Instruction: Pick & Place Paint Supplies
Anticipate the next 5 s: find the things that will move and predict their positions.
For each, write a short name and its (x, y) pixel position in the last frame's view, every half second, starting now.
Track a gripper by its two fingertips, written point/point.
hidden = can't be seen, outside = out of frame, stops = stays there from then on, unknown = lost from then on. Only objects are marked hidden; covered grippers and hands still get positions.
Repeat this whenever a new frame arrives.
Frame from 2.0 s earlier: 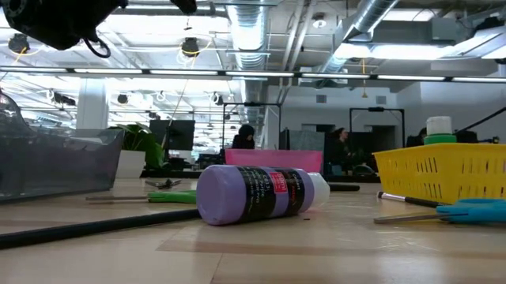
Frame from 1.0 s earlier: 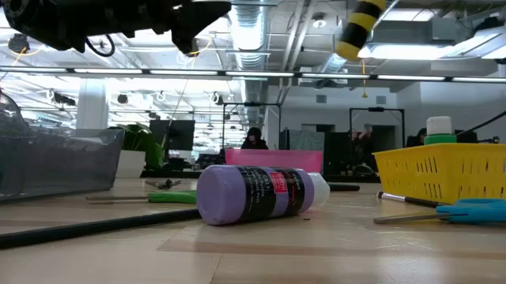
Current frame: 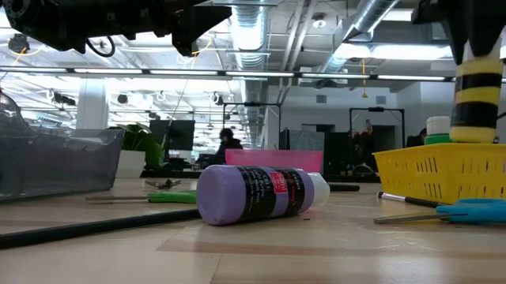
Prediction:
yellow paint bottle: (477, 92) (490, 126) (489, 141) (483, 145) (483, 149) (482, 152) stops
robot's left gripper: (231, 7)/outside (231, 9)/outside (231, 9)/outside (231, 13)/outside (232, 15)/outside (232, 16)/outside (232, 16)/outside (232, 17)/outside (240, 14)/outside (277, 73)/(285, 36) (291, 162)/(309, 149)
robot's right gripper: (480, 58)/(467, 65) (489, 93)/(477, 98) (486, 107)/(474, 111) (483, 112)/(470, 116) (492, 125)/(478, 129) (479, 127)/(468, 130) (483, 126)/(466, 132) (479, 59)/(467, 79) (453, 8)/(437, 34) outside/(453, 26) outside/(459, 19)

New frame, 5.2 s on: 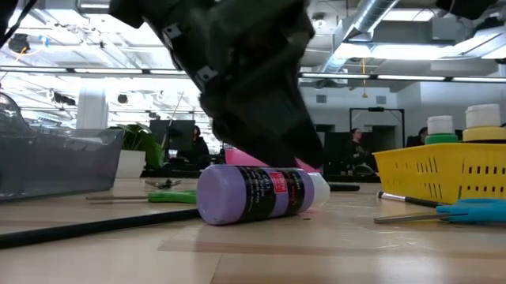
purple paint bottle: (260, 194) (246, 193) (318, 200) (386, 207) (346, 207) (313, 207) (290, 207) (296, 207) (305, 207) (330, 211) (331, 181)
orange paint bottle: hidden hidden hidden (247, 187) (246, 187) (246, 187) (246, 187) (246, 187) (246, 187) (249, 186) (263, 185)
long black paintbrush: (119, 224) (115, 221) (118, 217) (121, 214) stops
robot's left gripper: (301, 176)/(323, 168) (300, 190)/(318, 188) (320, 181)/(326, 179) (330, 141)/(335, 137) (355, 107)/(360, 91) (252, 135)/(274, 93) (207, 188)/(251, 150) (283, 169)/(323, 133) (274, 184)/(310, 155) (298, 264)/(354, 222) (323, 239)/(347, 218)
robot's right gripper: outside/(457, 15) outside/(455, 11) outside/(456, 10) outside/(457, 6) outside outside outside outside outside outside outside

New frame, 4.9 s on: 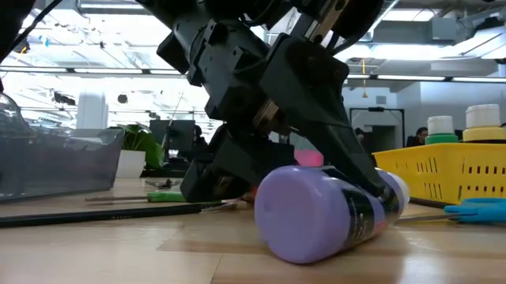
purple paint bottle: (329, 212) (338, 55) (328, 27) (329, 32) (331, 28) (332, 24) (333, 24) (338, 23) (360, 51) (393, 100) (403, 103)
orange paint bottle: (261, 185) (272, 184) (266, 185) stops
robot's left gripper: (314, 260)/(340, 240) (345, 60)/(356, 38) (331, 24)/(337, 11) (331, 31)/(337, 20) (332, 33)/(337, 23) (332, 31)/(338, 19) (332, 31)/(339, 18) (314, 70)/(324, 51) (302, 89)/(312, 73) stops
robot's right gripper: outside outside outside outside/(325, 8) outside/(323, 15) outside/(326, 14) outside/(325, 13) outside/(327, 10) (363, 40)/(358, 50) (386, 82)/(382, 88) (398, 87)/(393, 93)

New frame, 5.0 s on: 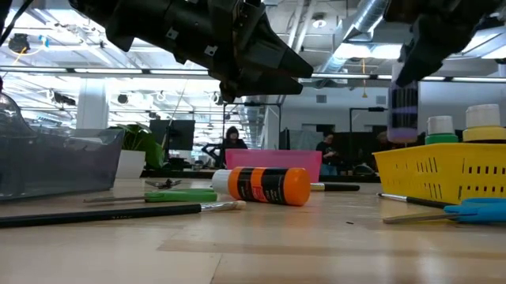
purple paint bottle: (403, 103) (411, 131) (411, 136) (412, 148) (414, 155) stops
robot's left gripper: (303, 87)/(311, 73) (302, 87)/(311, 73) (302, 87)/(311, 74) (303, 87)/(311, 74) (303, 87)/(311, 74) (303, 86)/(310, 76) (279, 130)/(269, 127) (269, 144)/(255, 146) (235, 176)/(222, 186) (231, 181)/(218, 188) (232, 180)/(217, 188)
robot's right gripper: (398, 87)/(393, 93) (404, 114)/(399, 119) (405, 120)/(399, 124) (407, 138)/(400, 141) (404, 133)/(393, 138) (393, 34)/(380, 58) (407, 13)/(393, 46) (390, 2)/(377, 37) outside/(381, 33) stops

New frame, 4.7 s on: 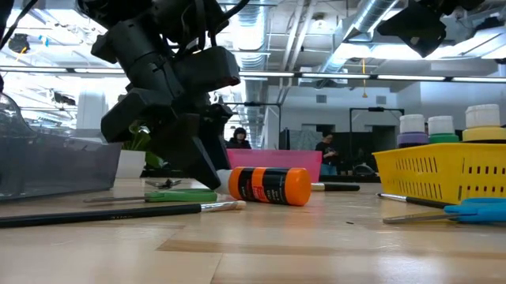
orange paint bottle: (263, 185) (263, 185) (263, 185) (265, 184) (279, 145) (291, 103) (295, 74) (289, 82) (258, 93) (236, 97) (237, 122)
robot's left gripper: (231, 181)/(218, 188) (237, 177)/(224, 183) (233, 182)/(222, 188) (233, 183)/(222, 189) (246, 170)/(241, 173) (258, 94)/(254, 91) (262, 86)/(259, 83) (267, 41)/(265, 35) (229, 89)/(222, 85) (226, 80)/(219, 76) (237, 95)/(229, 89)
robot's right gripper: outside/(381, 33) outside/(381, 33) outside/(382, 32) outside/(381, 31) (388, 14)/(373, 44) (333, 32)/(328, 56) (313, 52)/(311, 64) (315, 49)/(314, 50) (312, 12)/(310, 15) (321, 14)/(319, 17) (361, 30)/(359, 33)

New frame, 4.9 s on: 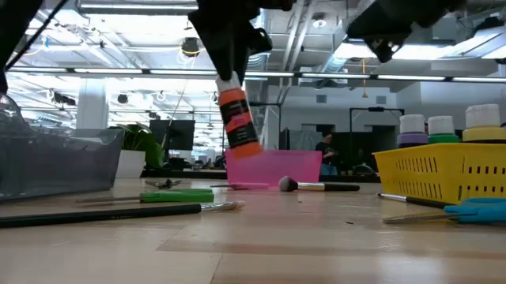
orange paint bottle: (237, 115) (236, 141) (229, 152) (222, 153) stops
robot's left gripper: (238, 87)/(229, 82) (240, 110)/(231, 105) (232, 126)/(223, 122) (220, 123)/(210, 120) (231, 127)/(214, 120) (224, 96)/(207, 87) (208, 24)/(200, 10) (177, 22)/(170, 12) (167, 39)/(160, 31) stops
robot's right gripper: (350, 32)/(349, 35) (371, 16)/(370, 18) (372, 15)/(371, 17) (372, 17)/(371, 19) (373, 18)/(371, 20) (370, 16)/(369, 18) (342, 22)/(338, 39) (277, 36)/(275, 63) (224, 81)/(229, 94) (213, 97)/(220, 111) (216, 110)/(223, 122)

